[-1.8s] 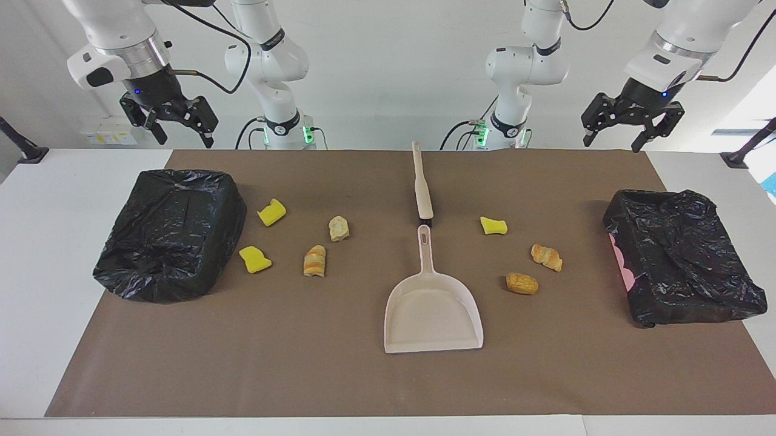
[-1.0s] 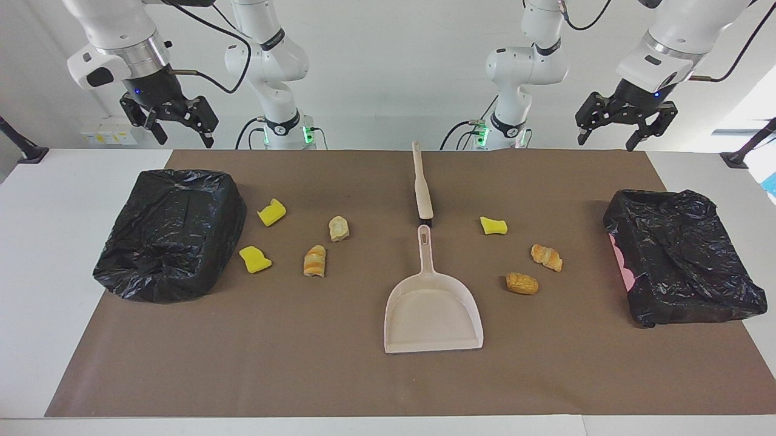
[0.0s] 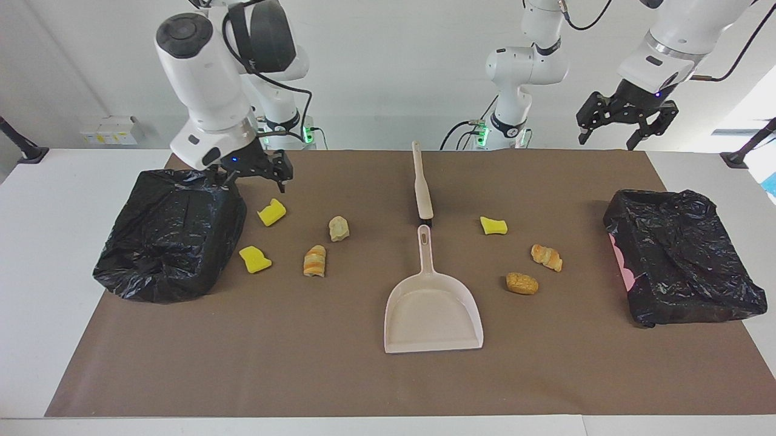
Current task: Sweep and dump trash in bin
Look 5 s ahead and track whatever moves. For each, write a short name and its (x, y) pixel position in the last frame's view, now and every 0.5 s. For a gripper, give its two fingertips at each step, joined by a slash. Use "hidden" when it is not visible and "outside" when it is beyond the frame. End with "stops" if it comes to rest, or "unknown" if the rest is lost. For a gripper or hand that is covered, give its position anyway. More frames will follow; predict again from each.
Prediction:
beige dustpan: (433, 306) (433, 306) (433, 306) (433, 306) (433, 306) (430, 306) (424, 306) (424, 307) (421, 309) (400, 310) (397, 281)
beige hand brush: (422, 188) (422, 188) (422, 188) hidden hidden hidden hidden hidden hidden (451, 199) (517, 226)
robot's left gripper: (584, 142)/(629, 146) (542, 135)/(584, 139) (461, 129)/(497, 131) (426, 139)/(457, 141) (408, 149)/(437, 150) (405, 160)/(428, 161) (410, 162)/(421, 163) (410, 162)/(421, 163) (411, 163)/(419, 163) (436, 168)/(445, 168) (494, 192)/(503, 190)
robot's right gripper: (239, 194)/(282, 190) (330, 220)/(369, 215) (371, 242)/(408, 241) (402, 250)/(437, 249) (402, 255)/(434, 255) (407, 256)/(432, 256) (414, 257)/(426, 257) (411, 257)/(428, 256) (408, 258)/(419, 257) (373, 259)/(384, 256) (352, 242)/(361, 235)

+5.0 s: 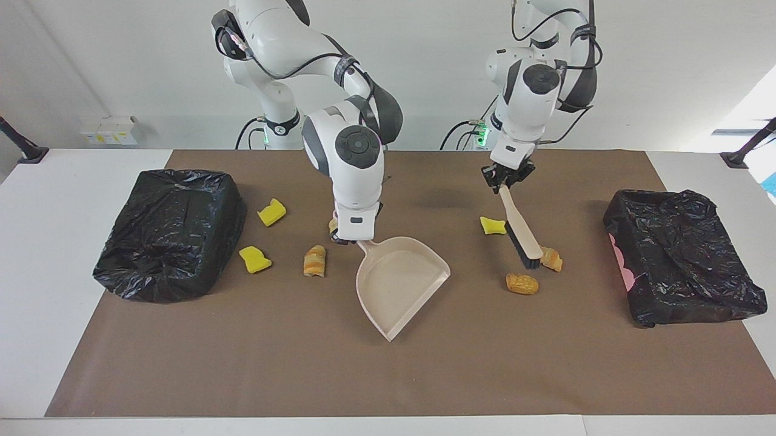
beige dustpan: (396, 280) (407, 247) (404, 242) (404, 242) (406, 240) (406, 240) (406, 240) (404, 239) (409, 237) stops
beige hand brush: (519, 226) (572, 242) (571, 252) (553, 259) (519, 255) (460, 238) (434, 226) (463, 208) (508, 209) (515, 216) (490, 224)
yellow sponge piece: (493, 225) (493, 225) (493, 225) (493, 225) (493, 225) (493, 225) (493, 225) (493, 225) (493, 225) (493, 225) (473, 229)
small croissant: (547, 257) (547, 257) (547, 257) (530, 259) (500, 255) (447, 238) (417, 222) stops
brown oval bread roll: (521, 283) (521, 283) (521, 283) (517, 282) (495, 277) (434, 251) (410, 245) (408, 243) (412, 241) stops
robot's left gripper: (496, 193)/(505, 191) (544, 211)/(552, 209) (544, 220)/(553, 218) (539, 225)/(548, 224) (515, 222)/(525, 223) (464, 205)/(472, 208) (433, 191)/(442, 193) (456, 171)/(465, 171) (490, 176)/(499, 174) (488, 187)/(496, 184) (467, 195)/(475, 193)

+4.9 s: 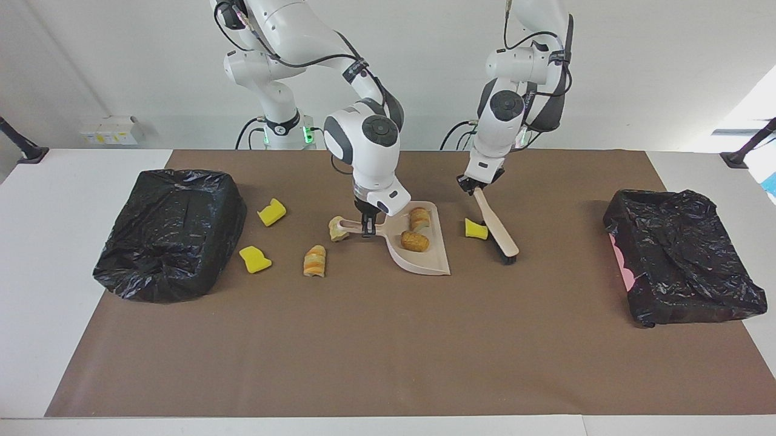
beige dustpan: (411, 236) (411, 236) (411, 236) (401, 242) (385, 247) (329, 246) (252, 240) (178, 220) (121, 202) (127, 195) (108, 188)
beige hand brush: (493, 224) (463, 225) (444, 226) (450, 220) (452, 211) (436, 190) (426, 179) stops
yellow sponge piece: (477, 229) (446, 228) (423, 226) (416, 233) (403, 238) (351, 236) (279, 230) (206, 214) (164, 203) (183, 204) (187, 208)
small croissant: (418, 218) (411, 219) (406, 220) (398, 225) (384, 228) (333, 225) (264, 217) (194, 199) (148, 187) (169, 188) (187, 194)
brown oval bread roll: (415, 241) (413, 242) (412, 243) (402, 249) (386, 254) (329, 254) (253, 247) (177, 228) (134, 215) (166, 220) (194, 219)
robot's left gripper: (471, 194)/(479, 192) (431, 199)/(439, 197) (426, 196)/(434, 195) (440, 189)/(448, 188) (438, 183)/(446, 182) (419, 161)/(427, 160) (413, 153)/(421, 152) (412, 155)/(420, 155) (412, 155)/(422, 155) (402, 159)/(430, 161) (443, 172)/(478, 177)
robot's right gripper: (366, 236)/(366, 227) (366, 237)/(366, 227) (365, 237)/(365, 228) (364, 238)/(364, 228) (338, 242)/(339, 232) (273, 239)/(276, 228) (193, 231)/(199, 220) (110, 203)/(117, 193) (47, 176)/(55, 166) (67, 165)/(76, 155) (34, 151)/(43, 142)

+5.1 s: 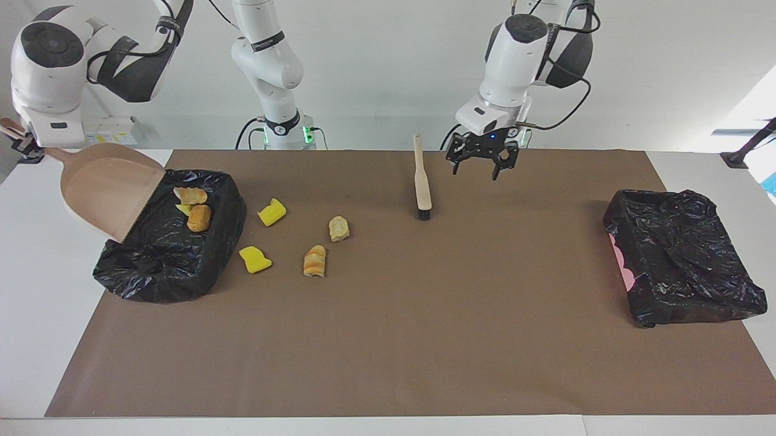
beige dustpan: (104, 187) (173, 203) (241, 221) (303, 251) (344, 273) (381, 288) (419, 289) stops
robot's left gripper: (456, 173)/(493, 178) (541, 149)/(586, 154) (564, 148)/(611, 153) (570, 147)/(617, 151) (566, 145)/(613, 149) (573, 144)/(619, 148) (577, 145)/(624, 148) (577, 145)/(624, 148) (572, 153)/(619, 157) (516, 191)/(559, 196) (452, 220)/(489, 225)
robot's right gripper: (36, 152)/(46, 143) (102, 180)/(109, 170) (183, 197)/(190, 187) (256, 216)/(265, 208) (310, 230)/(321, 224) (361, 238)/(372, 236) (418, 241)/(429, 241) (407, 242)/(438, 243) (394, 208)/(429, 209) (400, 171)/(431, 171) (402, 162)/(430, 162)

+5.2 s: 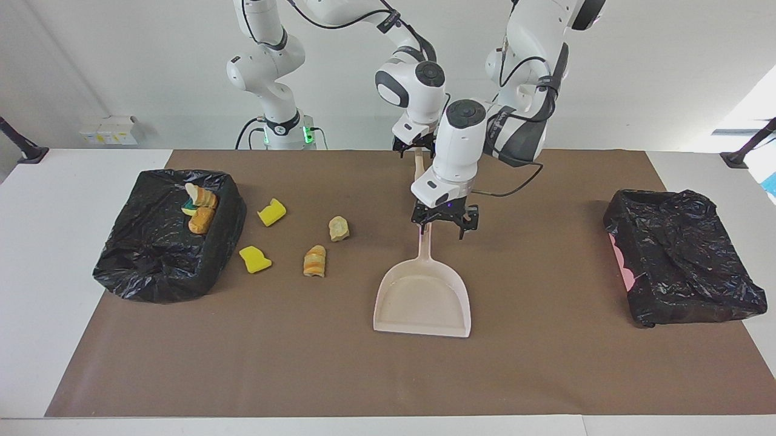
beige dustpan: (423, 292) (423, 292) (421, 293) (425, 287) (434, 273) (434, 258) (427, 247) (424, 242) stops
beige hand brush: (422, 182) (422, 182) (406, 188) (364, 196) (309, 200) (271, 195) (265, 192) (290, 207) (337, 223) (376, 222) (379, 222)
yellow sponge piece: (272, 212) (272, 212) (272, 212) (272, 212) (272, 212) (270, 212) (269, 214) (296, 226) (348, 239) (391, 238) (414, 237)
pale bread chunk: (338, 228) (338, 228) (338, 228) (338, 228) (338, 228) (338, 228) (338, 228) (341, 228) (358, 225) (395, 221) (424, 225)
striped bread piece: (314, 260) (314, 260) (314, 260) (314, 260) (314, 260) (314, 260) (314, 260) (319, 266) (327, 274) stops
robot's left gripper: (426, 233)/(461, 237) (412, 240)/(446, 245) (418, 243)/(437, 246) (428, 243)/(438, 246) (470, 227)/(479, 233) (473, 223)/(479, 231) (470, 219)/(475, 227) stops
robot's right gripper: (403, 157)/(430, 157) (410, 157)/(424, 157) (407, 161)/(415, 162) (372, 162)/(381, 164) (321, 171)/(330, 175) (289, 161)/(297, 165) (272, 157)/(279, 161) (299, 176)/(307, 178) (331, 193)/(339, 192) (374, 191)/(382, 189) (375, 184)/(384, 182)

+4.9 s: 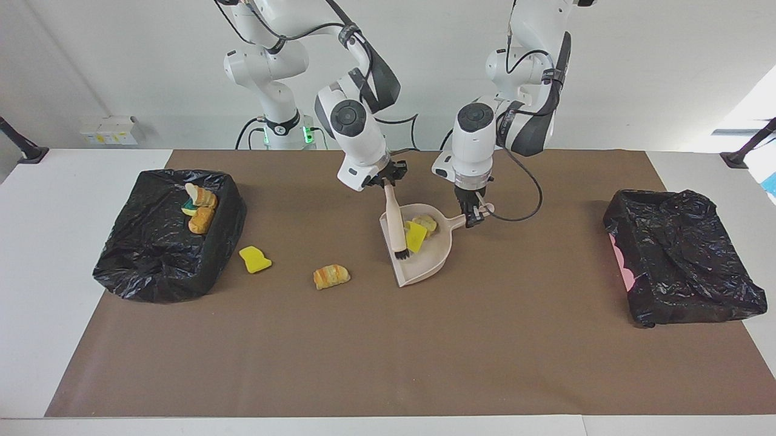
beige hand brush: (394, 219) (338, 228) (259, 241) (230, 250) (290, 253) (348, 246) (383, 228) (370, 224) (352, 224) (352, 227) (363, 224)
yellow sponge piece: (255, 259) (255, 259) (255, 259) (257, 259) (307, 259) (365, 251) (403, 241) (395, 248) stops
striped bread piece: (331, 276) (331, 276) (331, 276) (331, 276) (332, 276) (380, 271) (418, 264) stops
robot's right gripper: (384, 186)/(393, 184) (336, 187)/(345, 186) (260, 206)/(270, 207) (232, 215)/(241, 216) (277, 220)/(286, 219) (334, 217)/(342, 215) (368, 201)/(376, 198) (354, 195)/(362, 191) (334, 192)/(343, 188) (335, 195)/(344, 192) (347, 194)/(355, 191)

